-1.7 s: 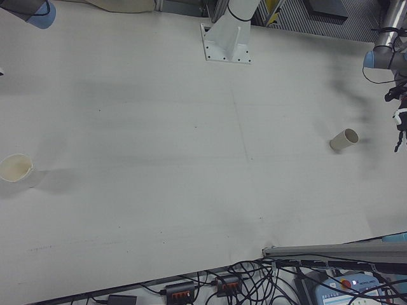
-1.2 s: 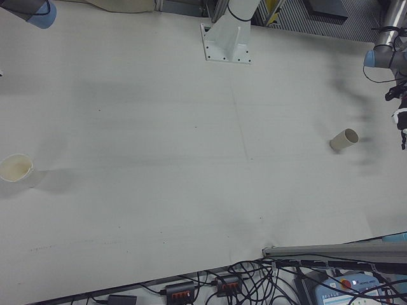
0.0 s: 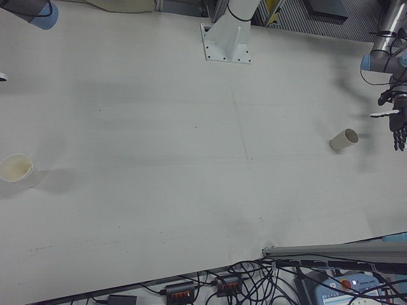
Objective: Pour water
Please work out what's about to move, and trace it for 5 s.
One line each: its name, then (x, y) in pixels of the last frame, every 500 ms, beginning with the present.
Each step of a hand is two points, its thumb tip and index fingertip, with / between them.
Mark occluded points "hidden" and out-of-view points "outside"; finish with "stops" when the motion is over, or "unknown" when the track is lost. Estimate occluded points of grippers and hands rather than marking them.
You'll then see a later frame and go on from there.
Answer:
right robot hand: (371, 116)/(402, 150) (361, 119)/(388, 154) (350, 122)/(374, 158) (344, 125)/(367, 160) (342, 126)/(365, 161) (340, 126)/(361, 161) (338, 126)/(358, 158) (336, 127)/(353, 152) (334, 127)/(348, 145) (333, 127)/(345, 141) (333, 127)/(345, 141)

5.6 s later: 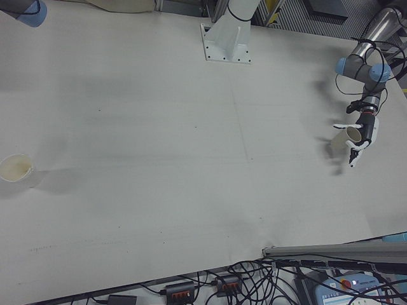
white plastic pouring cup: (20, 171) (20, 171) (20, 171) (20, 171) (20, 171) (19, 171) (18, 170) (24, 157) (42, 129) (67, 105) (133, 104)
narrow beige cup: (346, 138) (348, 131) (350, 129) (351, 127) (352, 126) (353, 127) (354, 127) (344, 128) (321, 129) (299, 130) (283, 131)
left robot hand: outside outside outside (9, 133)/(0, 184) (20, 140)/(1, 191) (34, 149)/(4, 197) (36, 155)/(17, 190) (41, 145)/(30, 177) (50, 112)/(45, 157) (68, 84)/(69, 139) (135, 86)/(144, 134)
right robot hand: (333, 126)/(346, 142) (335, 119)/(349, 135) (337, 116)/(351, 133) (338, 113)/(353, 132) (339, 112)/(355, 131) (339, 112)/(355, 131) (340, 111)/(357, 131) (332, 111)/(347, 132) (310, 112)/(321, 134) (289, 113)/(297, 135) (273, 113)/(280, 135)

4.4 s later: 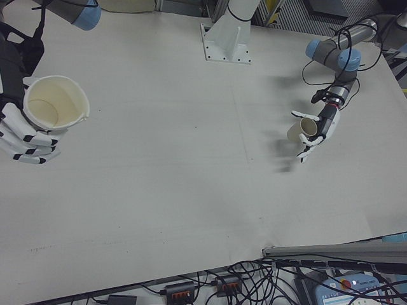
white plastic pouring cup: (56, 105) (123, 104) (190, 103) (217, 103) (206, 104) (195, 105) (100, 91) hidden hidden hidden hidden
narrow beige cup: (301, 130) (286, 131) (270, 132) (263, 132) (264, 133) (265, 133) (284, 135) (306, 138) (321, 142) (336, 149) (350, 157)
left robot hand: (57, 84)/(57, 140) (124, 86)/(132, 135) (191, 88)/(207, 130) (218, 89)/(237, 128) (206, 90)/(224, 130) (195, 91)/(210, 132) (99, 76)/(113, 127) outside outside outside outside
right robot hand: (292, 112)/(300, 135) (275, 113)/(283, 135) (259, 113)/(265, 136) (251, 113)/(257, 136) (252, 112)/(259, 136) (253, 112)/(261, 137) (272, 113)/(282, 139) (293, 117)/(306, 143) (309, 121)/(323, 147) (323, 129)/(339, 154) (337, 138)/(353, 163)

